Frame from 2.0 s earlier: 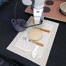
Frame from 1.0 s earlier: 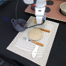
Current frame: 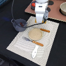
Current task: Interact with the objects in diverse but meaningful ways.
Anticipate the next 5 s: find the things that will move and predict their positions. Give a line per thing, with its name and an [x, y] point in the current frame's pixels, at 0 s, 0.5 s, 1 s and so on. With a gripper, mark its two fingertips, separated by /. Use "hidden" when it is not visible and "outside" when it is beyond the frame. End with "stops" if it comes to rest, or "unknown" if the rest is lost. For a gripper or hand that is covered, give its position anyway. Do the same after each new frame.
yellow bread loaf: [41, 21] [37, 26] [34, 31] [36, 34] stops
gripper: [41, 21]/[41, 18] [37, 26]/[38, 23] [34, 31]/[35, 27] [35, 35]/[37, 31] [35, 35]/[36, 31] [35, 35]/[37, 29] [39, 30]/[41, 22] [44, 16]/[44, 10] [47, 6]/[46, 0] [46, 2]/outside outside

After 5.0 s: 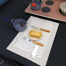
gripper: outside outside outside outside outside outside outside outside [39, 1]/outside [38, 2]/[44, 0] [38, 4]/[44, 2]

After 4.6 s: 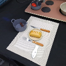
small gray saucepan: [36, 5] [36, 5] [37, 5] [38, 5] [39, 5] [41, 5] [44, 6] [46, 7] [47, 8] stops
red strawberry: [34, 5] [34, 5] [34, 5] [35, 5] [37, 5] [39, 5] [41, 6] [43, 7] [45, 8] stops
gripper: [38, 3]/[44, 1] [38, 4]/[44, 2] [39, 4]/[43, 3] [41, 4]/[41, 4] [42, 3]/[42, 3] [46, 2]/[47, 2] [49, 4]/[49, 4] [51, 5]/[51, 5] [52, 6]/[53, 6] [50, 7]/[55, 5] [53, 3]/[60, 0]

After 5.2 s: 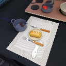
gripper: [54, 1]/outside outside [54, 2]/outside [53, 8]/[62, 6] [50, 15]/[60, 13] [46, 21]/[56, 20] [42, 28]/[52, 28] [37, 34]/[48, 35] [33, 39]/[44, 41] [31, 43]/[41, 45] [29, 46]/[39, 49]

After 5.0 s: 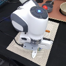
white and blue toy fish: [35, 52] [35, 52] [34, 52] [37, 52] [44, 47] [49, 38] [56, 28] [60, 19] [61, 14] [59, 9] [54, 8]
gripper: [29, 46]/[39, 49] [29, 48]/[39, 50] [33, 49]/[37, 50] [36, 49]/[39, 50] [42, 44]/[46, 44] [48, 34]/[51, 34] [54, 25]/[57, 25] [58, 17]/[61, 16] [60, 11]/[63, 10] [59, 6]/[61, 5] [52, 6]/[54, 5]

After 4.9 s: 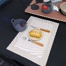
white and blue toy fish: [55, 8] [49, 8] [50, 5] [51, 1] [51, 2] [48, 8] stops
gripper: [54, 5]/[56, 5] [48, 6]/[50, 6] [48, 1]/[50, 0] outside outside [48, 0]/outside outside outside outside outside [49, 5]/[55, 1]

